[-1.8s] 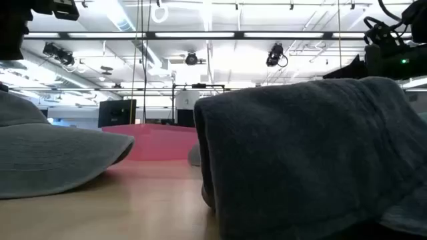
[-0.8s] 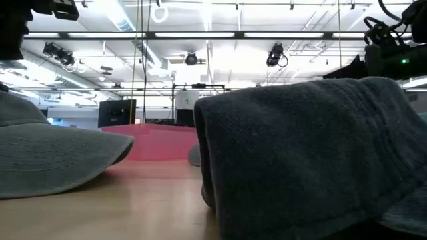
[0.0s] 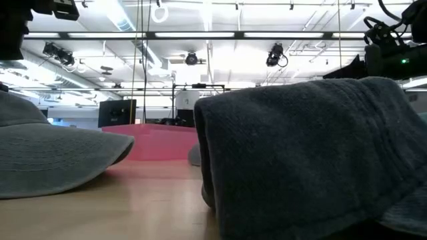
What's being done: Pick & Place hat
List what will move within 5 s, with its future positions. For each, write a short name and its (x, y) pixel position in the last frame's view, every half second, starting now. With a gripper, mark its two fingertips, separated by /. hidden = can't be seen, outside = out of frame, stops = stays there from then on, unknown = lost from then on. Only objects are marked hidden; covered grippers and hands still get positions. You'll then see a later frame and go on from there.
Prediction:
robot's left gripper: outside outside outside outside outside outside outside outside (115, 36)/(115, 30) (137, 39)/(137, 34) (145, 56)/(147, 53)

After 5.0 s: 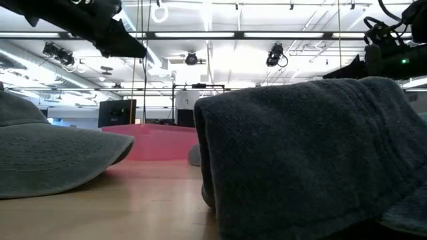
robot's left gripper: (145, 56)/(147, 53) (144, 79)/(147, 76) (148, 76)/(150, 71) (149, 74)/(150, 69) (129, 84)/(123, 77) (106, 69)/(89, 58) (101, 64)/(80, 52) (108, 58)/(88, 47) (106, 70)/(87, 58) (119, 83)/(104, 75) (146, 75)/(138, 69)
robot's right gripper: (323, 78)/(323, 79) (323, 78)/(323, 79) (323, 78)/(323, 79) (323, 78)/(323, 79) (323, 78)/(323, 79) (323, 78)/(323, 79) (323, 78)/(323, 79) (330, 27)/(328, 31) (336, 19)/(335, 23) outside/(337, 2) (297, 33)/(298, 40)

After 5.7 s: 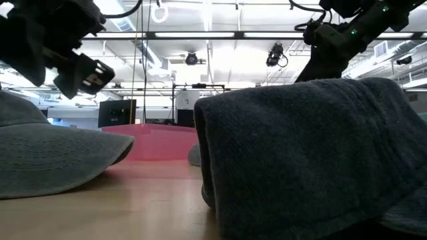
gray baseball cap: (53, 147) (58, 133) (62, 119) (96, 115) (136, 114) (160, 115) (160, 119) (159, 124) (161, 126) (164, 129) (167, 141)
robot's left gripper: (72, 94)/(41, 81) (57, 120)/(17, 107) (62, 124)/(60, 123) (164, 66)/(164, 66) (169, 85)/(169, 85) (162, 117)/(162, 117) (167, 116)/(167, 116) (161, 111)/(161, 111) (173, 113)/(173, 113) stops
robot's right gripper: (295, 84)/(297, 89) (294, 83)/(296, 88) (291, 79)/(293, 85) (290, 78)/(292, 83) (288, 75)/(289, 80) stops

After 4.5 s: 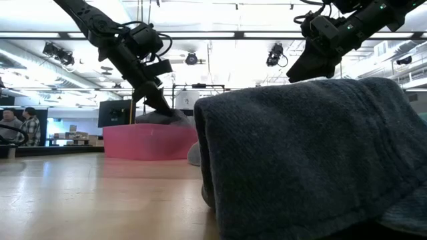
gray baseball cap: (164, 129) (167, 141) stops
dark cap: hidden hidden hidden hidden hidden hidden hidden (302, 79) (363, 49) (420, 57) hidden
robot's left gripper: (172, 114)/(172, 115) (173, 113)/(173, 115) (183, 106)/(183, 107) (191, 98)/(191, 99) (192, 96)/(192, 97) (192, 96)/(192, 97) (187, 102)/(187, 104) (185, 105)/(184, 106) (184, 105)/(184, 106) (182, 107)/(182, 108) (182, 107)/(181, 109)
robot's right gripper: (287, 74)/(289, 80) (288, 75)/(289, 80) (287, 77)/(291, 81) (275, 81)/(279, 82) (279, 119)/(280, 117) (275, 143)/(274, 140) (279, 143)/(280, 143) (295, 87)/(296, 87) (390, 23)/(390, 23) outside outside

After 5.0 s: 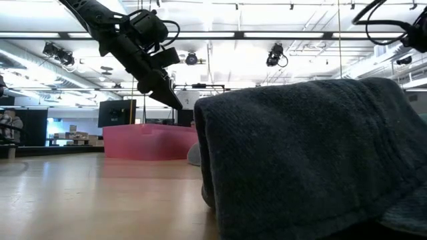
gray baseball cap: (223, 149) (223, 149) (223, 149) (223, 149) (223, 149) (223, 149) (223, 149) (223, 149) (223, 149) (219, 151) (215, 141)
robot's left gripper: (182, 107)/(181, 109) (182, 107)/(181, 109) (182, 107)/(181, 109) (182, 107)/(181, 109) (182, 107)/(181, 109) (183, 107)/(182, 108) (189, 101)/(187, 99) (224, 88)/(227, 81) (250, 121)/(254, 117) (239, 150)/(242, 150) (228, 118)/(228, 118)
robot's right gripper: outside outside outside outside outside outside (343, 50)/(345, 54) (338, 59)/(344, 65) stops

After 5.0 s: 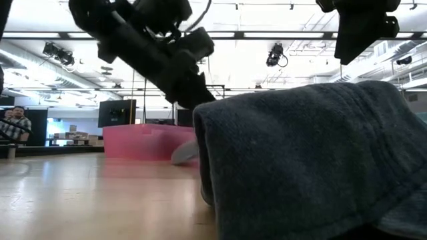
gray baseball cap: (215, 141) (210, 147) (202, 147) (202, 95) (163, 97) (153, 107) (156, 112) (159, 120) (161, 125) stops
robot's left gripper: (228, 118)/(228, 118) (217, 123)/(219, 124) (204, 136)/(205, 138) (202, 70)/(202, 70) (169, 74)/(169, 74) (158, 91)/(158, 91) (156, 95)/(156, 95) (181, 103)/(180, 103) (176, 114)/(175, 115) (181, 106)/(178, 110) (184, 102)/(180, 105)
robot's right gripper: (338, 59)/(343, 65) (338, 59)/(343, 65) (338, 59)/(343, 65) (338, 59)/(343, 65) (338, 59)/(343, 65) (337, 59)/(342, 65) (330, 58)/(336, 64) (328, 57)/(333, 62) (326, 55)/(331, 61) (311, 42)/(317, 51) (319, 93)/(326, 106)

